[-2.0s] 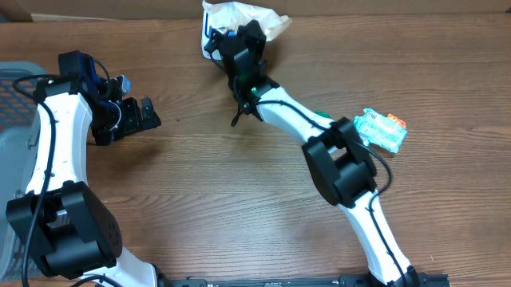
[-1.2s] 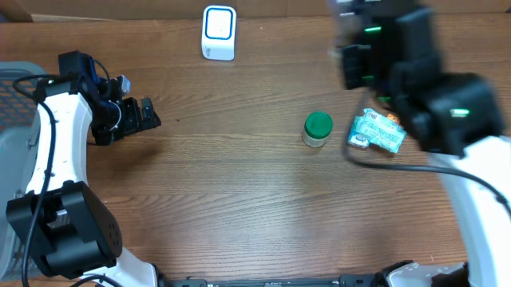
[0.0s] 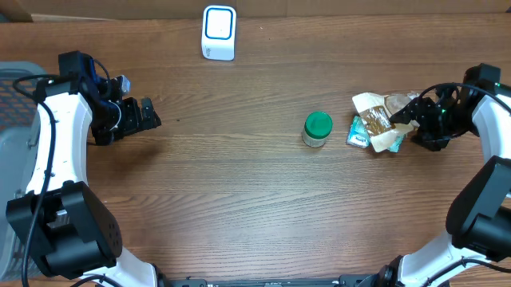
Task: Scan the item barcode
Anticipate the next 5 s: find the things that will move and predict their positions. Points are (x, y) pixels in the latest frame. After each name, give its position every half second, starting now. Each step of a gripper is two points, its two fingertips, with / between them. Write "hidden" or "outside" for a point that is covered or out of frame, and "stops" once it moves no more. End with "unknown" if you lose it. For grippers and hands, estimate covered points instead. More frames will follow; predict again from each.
white jar with green lid: (317, 129) (317, 129) (317, 129) (310, 129) (271, 125) hidden hidden (272, 128) stops
robot's right gripper: (392, 120)/(410, 137) (369, 94)/(396, 106) (351, 108)/(359, 111) (326, 130)/(331, 131) (265, 138)/(271, 137) (248, 137)/(277, 117) (257, 134)/(281, 106) (260, 130)/(277, 114) (259, 129)/(290, 124) (252, 127)/(287, 119) (260, 128)/(285, 108)

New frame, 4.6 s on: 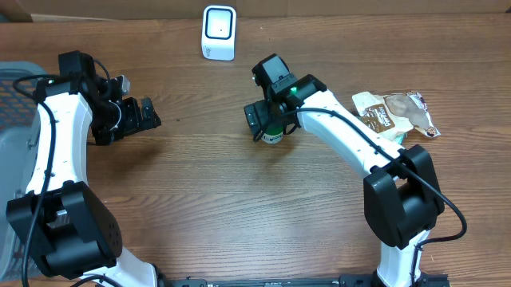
white jar with green lid: (272, 128) (272, 128) (272, 128) (266, 128) (249, 121) (226, 89) (230, 69) (216, 19) (220, 7) stops
robot's right gripper: (255, 124)/(289, 111) (260, 129)/(284, 109) (263, 131)/(279, 117) (263, 133)/(280, 120) (236, 125)/(251, 117) (235, 85)/(234, 84) (233, 76)/(243, 70) (212, 23)/(229, 5) (216, 16)/outside (233, 14)/outside (224, 21)/(230, 2)

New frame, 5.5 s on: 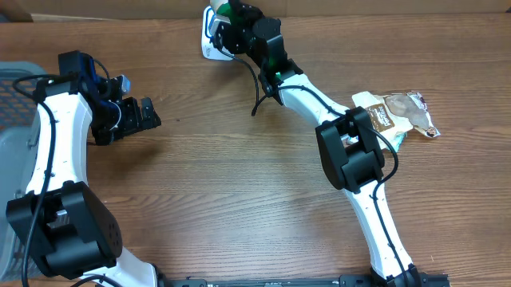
brown and cream snack pouch: (394, 116) (394, 116) (394, 116) (394, 116) (395, 112) (393, 100) stops
white jar with green lid: (223, 8) (251, 53) (279, 99) (325, 112) (343, 117) stops
robot's right gripper: (224, 21)/(231, 2) (229, 20)/outside (275, 108)/(292, 95) (317, 121)/(337, 115) (328, 118)/(361, 111) (331, 98)/(369, 92) (352, 118)/(400, 111) (353, 130)/(402, 124) (359, 94)/(410, 87) (351, 152)/(397, 139) (336, 175)/(374, 160)

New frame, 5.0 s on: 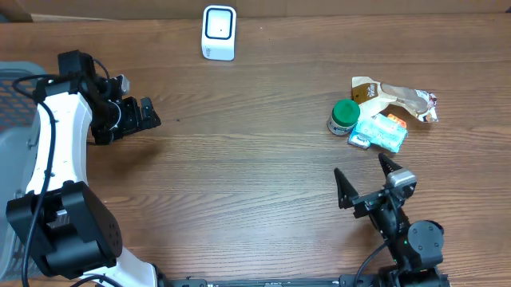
robot's left gripper: (126, 135)/(160, 122) (126, 135)/(160, 122) (126, 135)/(160, 122) (128, 131)/(163, 119) (124, 114)/(169, 111) (120, 128)/(169, 133) (132, 160)/(177, 164) (132, 166)/(176, 169) stops

